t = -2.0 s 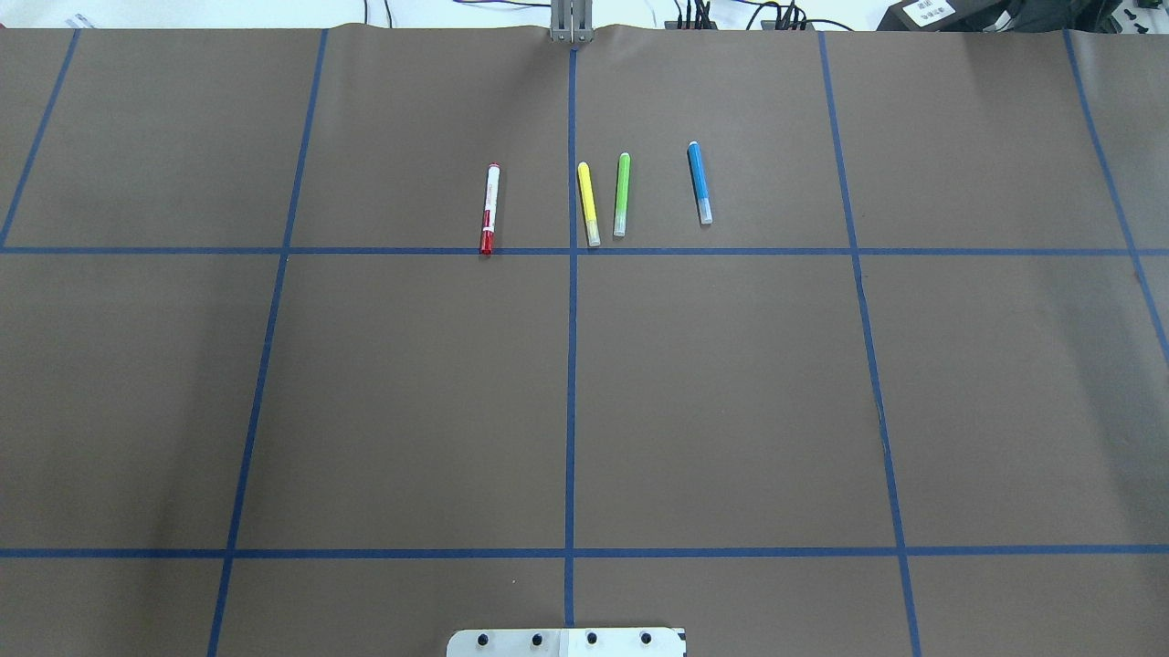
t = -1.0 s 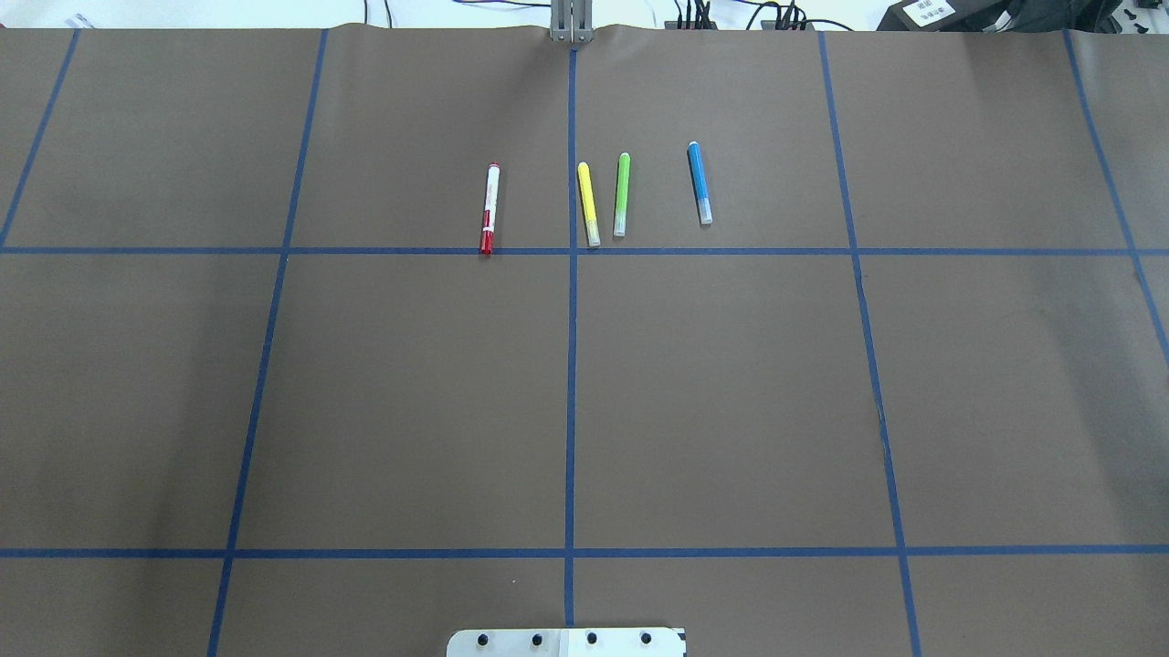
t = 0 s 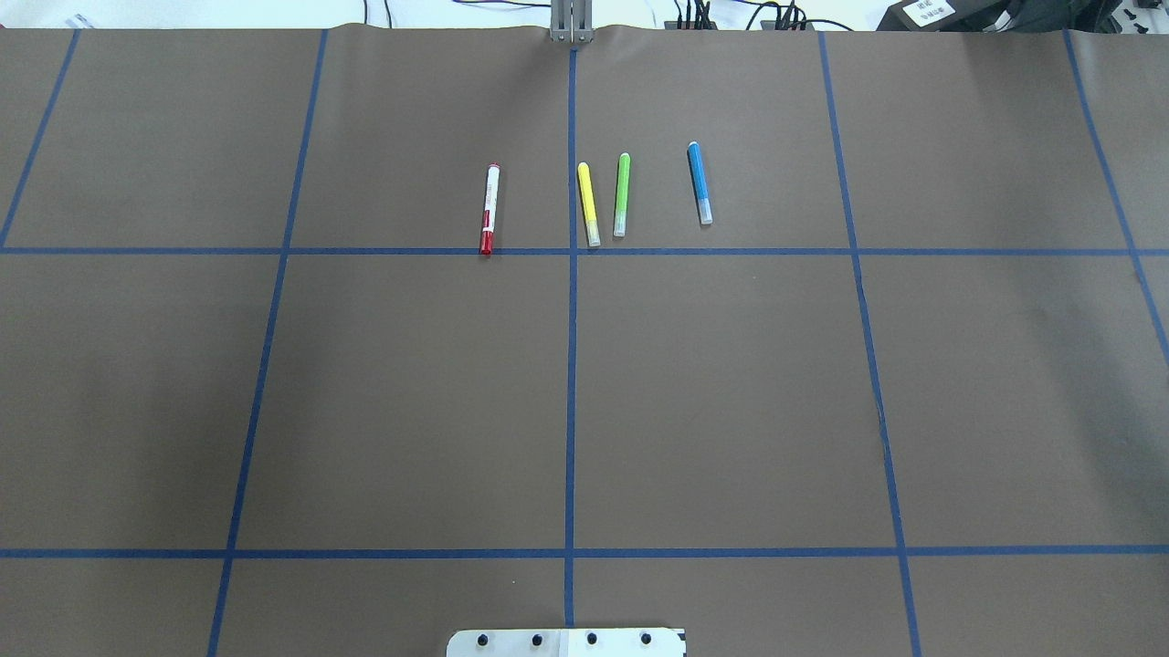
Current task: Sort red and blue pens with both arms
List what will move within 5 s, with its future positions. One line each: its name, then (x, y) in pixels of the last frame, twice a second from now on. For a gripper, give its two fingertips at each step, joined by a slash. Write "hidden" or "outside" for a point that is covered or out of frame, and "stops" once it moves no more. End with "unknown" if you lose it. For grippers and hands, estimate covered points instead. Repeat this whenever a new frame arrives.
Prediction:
white pen with red cap: (490, 210) (490, 210) (490, 210) (490, 210) (490, 210) (490, 210) (490, 210) (486, 200) (478, 176) (413, 130) (245, 105)
robot's left gripper: outside outside/(28, 139) (236, 127)/(305, 143) (398, 176)/(461, 182) (445, 204)/(504, 209) (464, 233)/(513, 238) (468, 246)/(512, 251) (478, 248)/(504, 251) (484, 226)/(495, 226) (433, 172)/(445, 171) (295, 132)/(308, 129)
robot's right gripper: outside outside outside (1136, 137)/outside (1018, 135)/(1095, 139) (964, 132)/(1037, 137) (954, 126)/(1026, 131) (952, 125)/(1025, 130) (948, 120)/(1021, 124) (859, 95)/(931, 99) (728, 152)/(796, 156)

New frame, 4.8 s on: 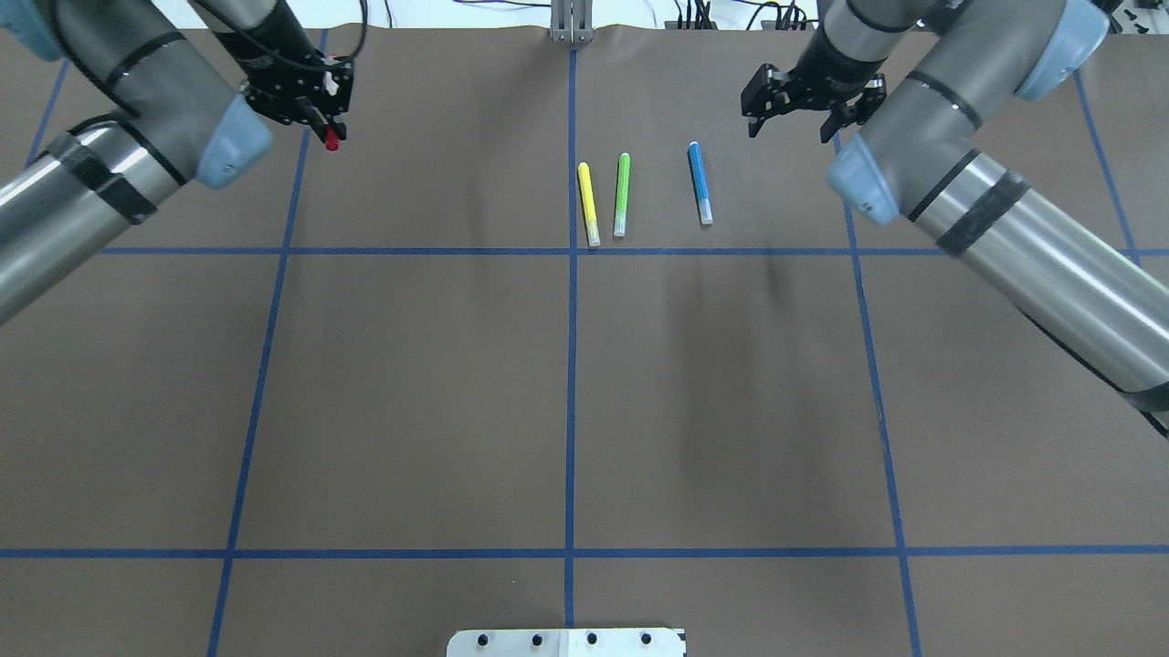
white pen with red cap: (331, 100) (133, 110) hidden hidden hidden hidden hidden hidden hidden hidden hidden
blue pen: (700, 183) (700, 183) (700, 183) (700, 183) (700, 183) (700, 183) (700, 183) (706, 172) (716, 158) (725, 144) (786, 124)
robot's left gripper: (366, 152)/(378, 150) (193, 134)/(207, 131) outside outside outside outside outside outside outside outside outside
robot's right gripper: (772, 125)/(841, 131) (702, 166)/(769, 170) (690, 181)/(752, 183) (692, 187)/(753, 188) (689, 202)/(747, 202) (680, 217)/(731, 215) (685, 222)/(727, 219) (691, 222)/(721, 220) (703, 219)/(714, 219) (727, 182)/(738, 182) (774, 148)/(786, 148)

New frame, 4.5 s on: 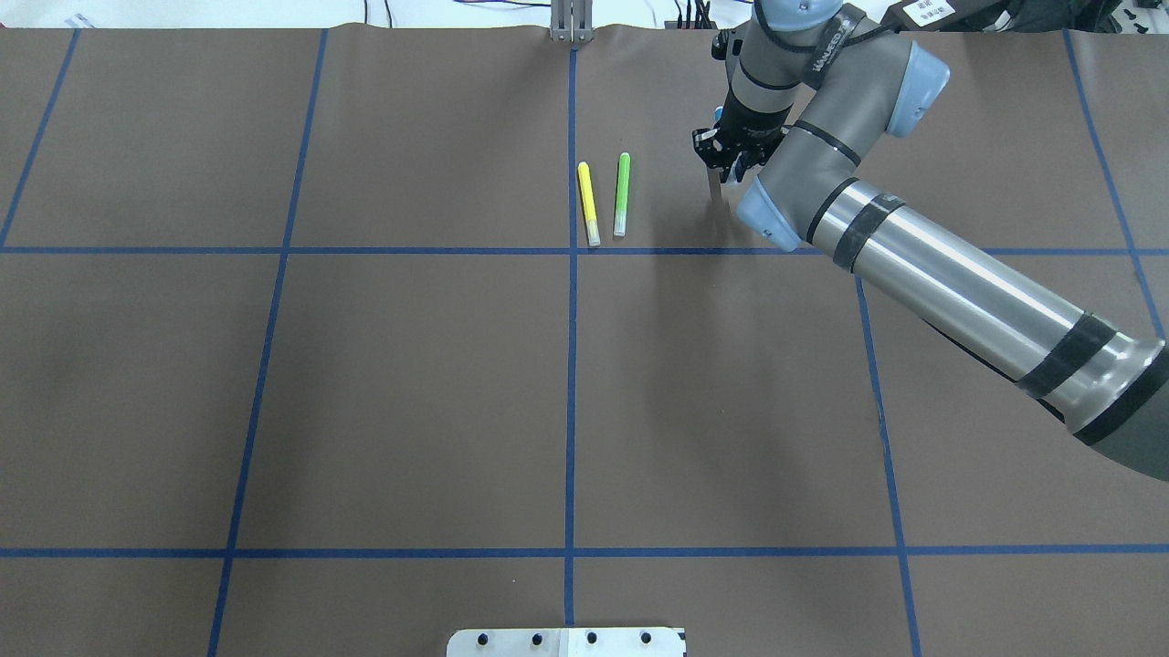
blue pen: (725, 144) (787, 124) (849, 104) (914, 84) (987, 63) hidden hidden hidden hidden hidden hidden
robot's right gripper: (728, 181)/(739, 181) (775, 147)/(787, 147) (830, 141)/(842, 141) (920, 121)/(932, 119) (1011, 99)/(1025, 93) (1091, 77)/(1105, 70) (1123, 72)/(1137, 65) (1134, 74)/(1148, 66) outside outside outside

